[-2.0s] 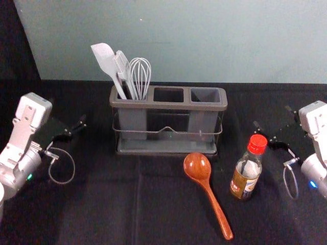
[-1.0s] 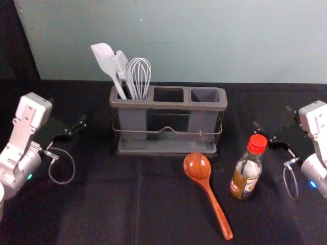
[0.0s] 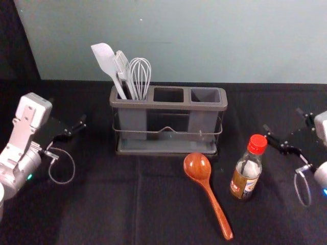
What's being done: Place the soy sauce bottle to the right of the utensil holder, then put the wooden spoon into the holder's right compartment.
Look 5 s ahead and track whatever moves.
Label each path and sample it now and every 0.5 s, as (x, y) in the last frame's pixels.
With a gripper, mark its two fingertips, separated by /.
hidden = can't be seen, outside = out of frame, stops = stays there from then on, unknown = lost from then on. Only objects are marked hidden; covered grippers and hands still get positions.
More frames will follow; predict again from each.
soy sauce bottle with red cap: (248, 169) (248, 169) (248, 169) (248, 169) (248, 169) (248, 169) (248, 169) (248, 169) (251, 165) (262, 155) (266, 146)
robot's right gripper: (266, 128)/(297, 112) (281, 146)/(312, 127) (283, 147)/(313, 126) (253, 153)/(281, 132) (237, 154)/(263, 134) (233, 147)/(260, 128) (233, 147)/(260, 128) (239, 145)/(257, 132) (245, 140)/(256, 133) (259, 130)/(269, 122) (264, 121)/(273, 113)

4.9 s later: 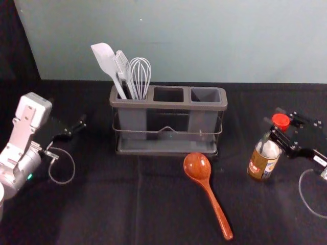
soy sauce bottle with red cap: (268, 149) (257, 137) (247, 131) (243, 126) (238, 120) (237, 118) (235, 119) (233, 121) stops
robot's right gripper: (265, 123)/(275, 115) (253, 112)/(263, 104) (242, 106)/(252, 99) (238, 97)/(247, 90) (233, 93)/(243, 87) (233, 92)/(243, 86) (234, 90)/(243, 85) (230, 89)/(250, 78) (233, 103)/(259, 85) (219, 148)/(244, 127) (200, 174)/(224, 152)

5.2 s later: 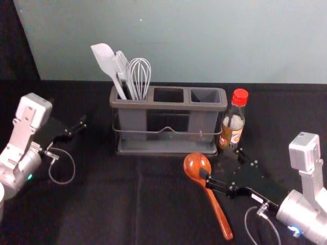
robot's right gripper: (201, 173)/(224, 151) (201, 172)/(224, 150) (203, 186)/(231, 166) (196, 188)/(224, 170) (189, 179)/(218, 165) (183, 176)/(212, 163) (182, 175)/(210, 162) (182, 173)/(210, 160) (181, 172)/(209, 159) stops

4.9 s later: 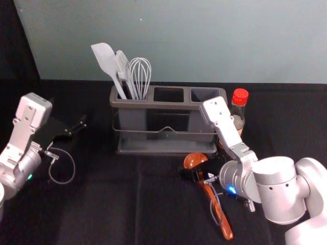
wooden spoon: (207, 190) (208, 189) (215, 192) (228, 191) (242, 189) (251, 165) (255, 152) (260, 146) (251, 110) (235, 74) (221, 48)
robot's right gripper: (180, 171)/(207, 158) (182, 169)/(205, 158) (186, 172)/(209, 159) (194, 191)/(214, 173) (208, 179)/(229, 159) (222, 141)/(249, 119) (231, 130)/(262, 108) (232, 129)/(263, 107) (236, 82)/(268, 58) (210, 53)/(239, 27) (196, 28)/(225, 3)

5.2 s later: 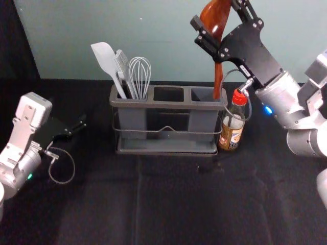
wooden spoon: (217, 39) (206, 44) (205, 58) (203, 71) (201, 83) (199, 92) (197, 95) stops
robot's right gripper: (193, 20)/outside (183, 28)/(212, 2) (182, 42)/(210, 17) (181, 61)/(208, 37) (182, 72)/(207, 50) (188, 64)/(221, 37) (205, 63)/(241, 38) (223, 91)/(256, 71) (244, 131)/(273, 114) (267, 116)/(298, 103) (264, 95)/(296, 87)

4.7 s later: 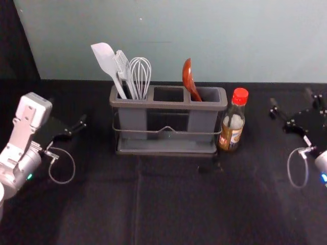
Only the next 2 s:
robot's right gripper: (271, 102)/(304, 92) (256, 95)/(286, 85) (253, 95)/(283, 85) stops

